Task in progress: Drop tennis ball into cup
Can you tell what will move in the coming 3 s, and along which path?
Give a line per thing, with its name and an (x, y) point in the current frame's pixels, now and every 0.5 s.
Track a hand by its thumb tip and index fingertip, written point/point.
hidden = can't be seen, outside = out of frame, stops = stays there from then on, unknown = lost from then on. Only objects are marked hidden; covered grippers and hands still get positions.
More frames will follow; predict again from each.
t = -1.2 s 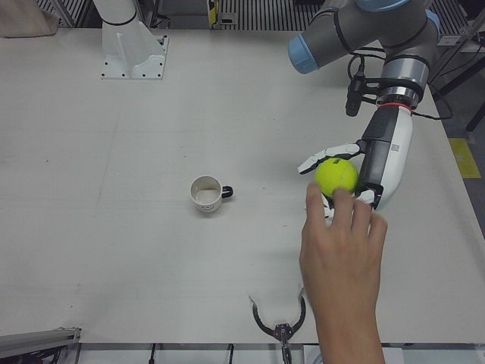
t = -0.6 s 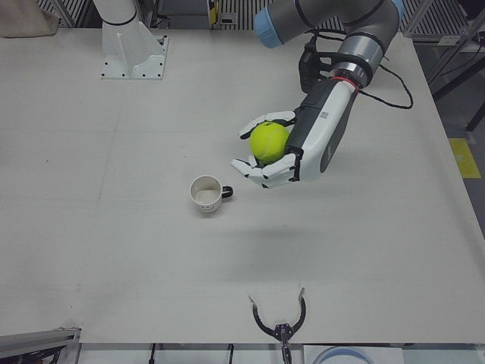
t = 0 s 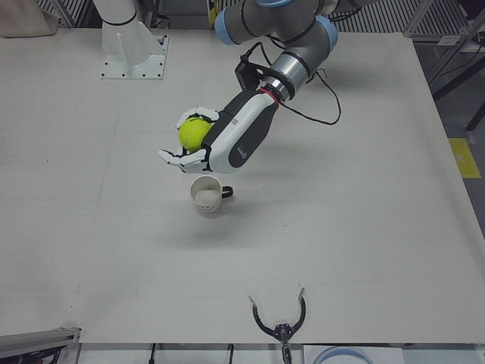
yellow tennis ball: (196, 134) (194, 145) (193, 157) (193, 160) (193, 163) (198, 175) (204, 191)
white robot hand: (178, 127)/(160, 152) (178, 138)/(161, 165) (178, 149)/(162, 179) (177, 144)/(167, 196) (175, 136)/(173, 213) (176, 139)/(175, 218) (177, 145)/(177, 220)

